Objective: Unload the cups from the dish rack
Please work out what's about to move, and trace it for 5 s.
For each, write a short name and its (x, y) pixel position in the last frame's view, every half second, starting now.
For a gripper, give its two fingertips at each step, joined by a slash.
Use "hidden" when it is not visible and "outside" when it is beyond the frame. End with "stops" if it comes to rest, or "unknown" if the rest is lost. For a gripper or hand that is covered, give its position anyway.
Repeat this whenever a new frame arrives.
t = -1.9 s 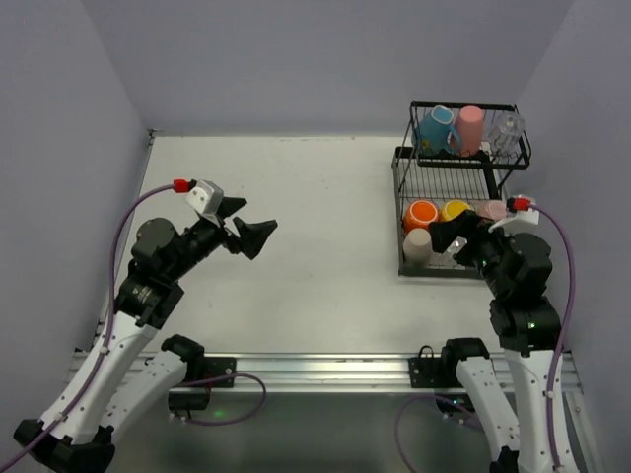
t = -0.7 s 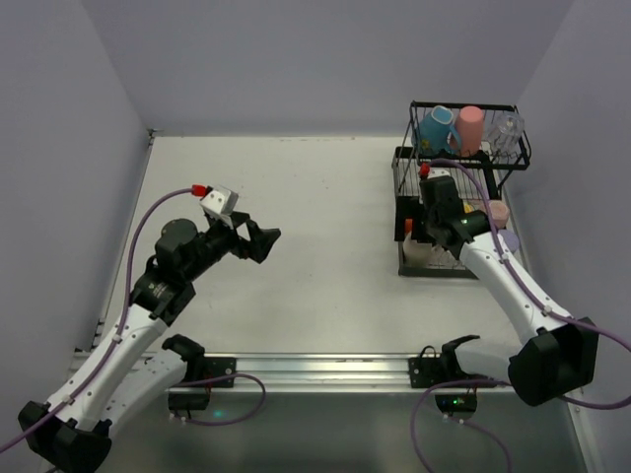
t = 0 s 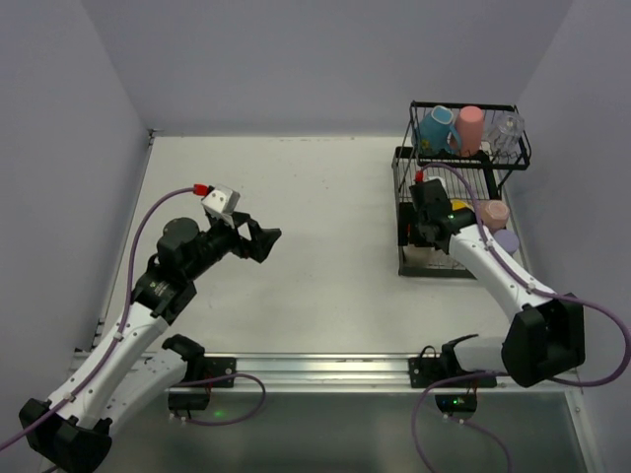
beige cup: (417, 246) (415, 232) (381, 218) (339, 212) (310, 195) (281, 162) (232, 184) (211, 198) (206, 201) stops
robot's left gripper: (250, 216)/(280, 232) (249, 216)/(279, 230) (253, 218)/(282, 232) (295, 215)/(307, 223) (305, 218)/(306, 218) (287, 160)/(287, 160) (236, 198)/(236, 198) (224, 192)/(224, 192) (216, 201)/(221, 201) (199, 191)/(232, 188) (252, 162)/(284, 171)
robot's right gripper: (406, 239)/(432, 240) (412, 232)/(435, 233) (387, 212)/(410, 211) (344, 204)/(357, 203) (330, 211)/(336, 210) (333, 230)/(345, 229) (347, 252)/(368, 245) (348, 256)/(370, 248) (347, 257)/(370, 250) (358, 250)/(386, 244) (407, 234)/(438, 241)

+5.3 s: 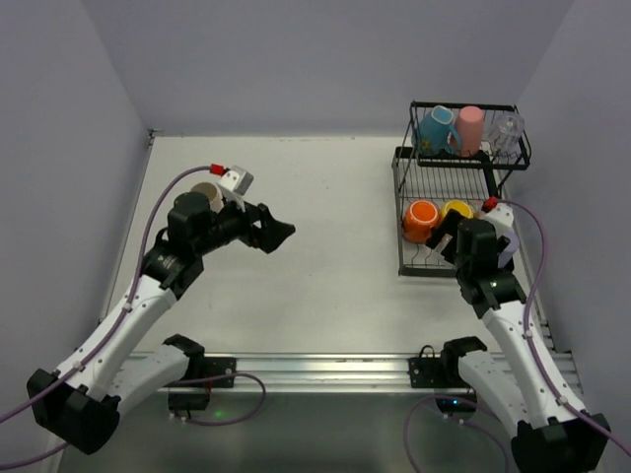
clear glass tumbler: (454, 249) (454, 249) (450, 244) (428, 223) (388, 226) (347, 229) hidden hidden (247, 199) stops
robot's left gripper: (269, 213)/(294, 228) (280, 222)/(305, 245) (283, 224)/(307, 246) (315, 231)/(329, 247) (331, 233)/(338, 238) (340, 235)/(340, 235) (310, 174)/(311, 174) (263, 205)/(263, 205) (251, 199)/(265, 202) (247, 170)/(281, 177) (273, 215)/(299, 236)
robot's right gripper: (437, 232)/(469, 250) (441, 237)/(470, 255) (446, 236)/(467, 249) (421, 210)/(438, 219) (368, 224)/(374, 224) (354, 228)/(357, 231) (356, 241)/(371, 245) (364, 249)/(384, 250) (364, 251)/(386, 251) (383, 232)/(411, 236) (458, 218)/(488, 240)

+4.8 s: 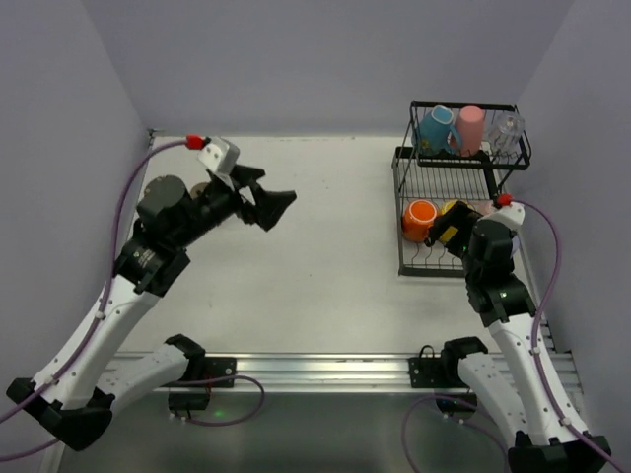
lavender cup: (496, 251) hidden hidden (494, 248) (487, 232) (400, 229) (366, 231) (336, 212) (286, 185) (278, 197) (275, 198)
robot's left gripper: (266, 172)/(296, 193) (280, 243)/(303, 269) (282, 245)/(306, 272) (281, 244)/(305, 271) (290, 248)/(314, 272) (331, 243)/(351, 257) (345, 228)/(356, 234) (343, 190)/(344, 190) (297, 189)/(298, 189) (291, 196)/(292, 196) (277, 192)/(306, 203)
robot's right gripper: (437, 218)/(468, 235) (496, 224)/(524, 251) (489, 227)/(515, 252) (494, 232)/(513, 250) (493, 216)/(513, 234) (412, 220)/(421, 225) (382, 230)/(384, 230) (370, 235)/(376, 238) (378, 243)/(396, 246) (378, 246)/(398, 248) (390, 234)/(415, 237)

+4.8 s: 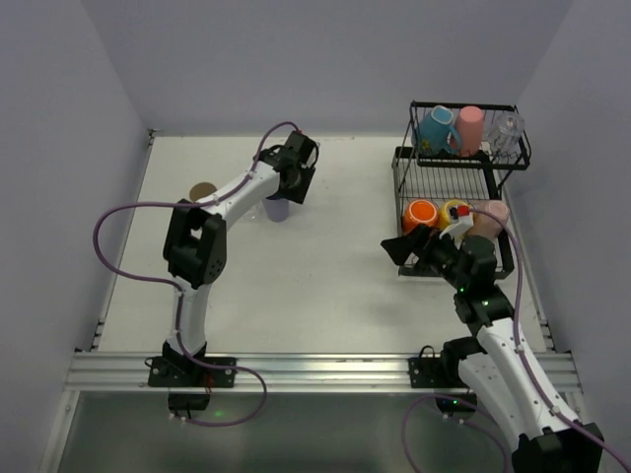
orange mug: (420, 221) (420, 221) (420, 221) (420, 220) (420, 217) (420, 217) (420, 218) (421, 223) (424, 233) (421, 229) (419, 228)
robot's left gripper: (285, 195)/(298, 200) (287, 159)/(320, 169) (280, 207)/(308, 228) (281, 227)/(307, 248) (282, 227)/(308, 248) (283, 228)/(309, 249) stops
robot's right gripper: (383, 242)/(406, 244) (406, 223)/(435, 233) (412, 208)/(444, 219) (408, 211)/(439, 221) (407, 207)/(439, 216) (410, 207)/(435, 213) (406, 213)/(438, 221) (412, 223)/(435, 229) (409, 228)/(441, 238) (408, 218)/(440, 227) (407, 210)/(438, 218)

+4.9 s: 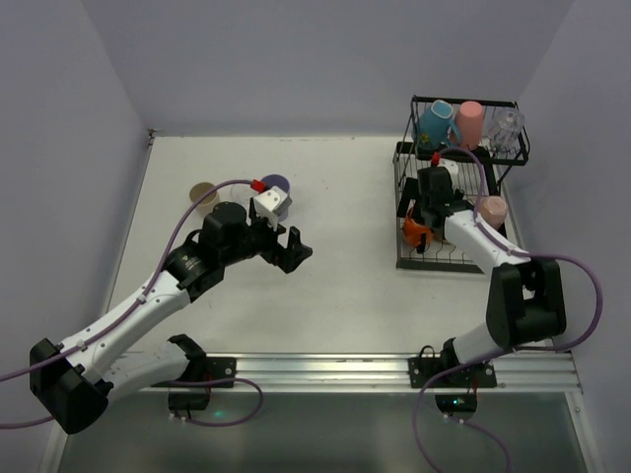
orange mug: (419, 228) (420, 228) (427, 220) (395, 220) (362, 224) (346, 204) (329, 180) (322, 198) (320, 203) stops
robot's left gripper: (286, 230)/(311, 251) (286, 230)/(311, 251) (298, 231)/(321, 251) (332, 219)/(348, 234) (351, 223)/(359, 231) (355, 221)/(355, 222) (340, 187)/(341, 187) (333, 212)/(334, 213) (315, 198)/(343, 212) (333, 158)/(365, 176) (282, 211)/(308, 239)
robot's right gripper: (407, 210)/(439, 218) (406, 215)/(438, 223) (416, 209)/(446, 218) (386, 207)/(403, 211) (363, 217)/(366, 220) (363, 216)/(365, 220) (379, 239)/(399, 243) (383, 245)/(405, 247) (390, 241)/(416, 246) (421, 222)/(452, 236) (444, 214)/(474, 231)

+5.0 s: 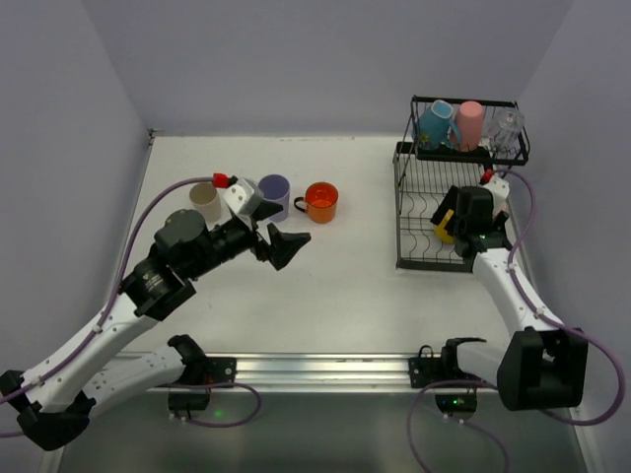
yellow mug: (455, 221) (453, 221) (449, 224) (438, 218) (406, 217) (373, 225) (338, 223) (253, 244) (218, 248) (220, 243) (220, 241)
robot's left gripper: (283, 207)/(309, 236) (282, 223)/(307, 251) (284, 223)/(309, 251) (301, 229)/(323, 255) (346, 230)/(362, 243) (364, 233)/(369, 237) (344, 236)/(345, 236) (255, 247)/(256, 247) (233, 254)/(234, 254) (222, 242)/(243, 241) (225, 200)/(258, 201)
robot's right gripper: (444, 214)/(475, 231) (440, 209)/(471, 223) (440, 211)/(470, 222) (430, 211)/(460, 222) (398, 213)/(415, 219) (374, 223)/(377, 230) (364, 231)/(367, 235) (366, 247)/(376, 248) (366, 255)/(380, 254) (366, 254)/(382, 253) (392, 223)/(418, 228)

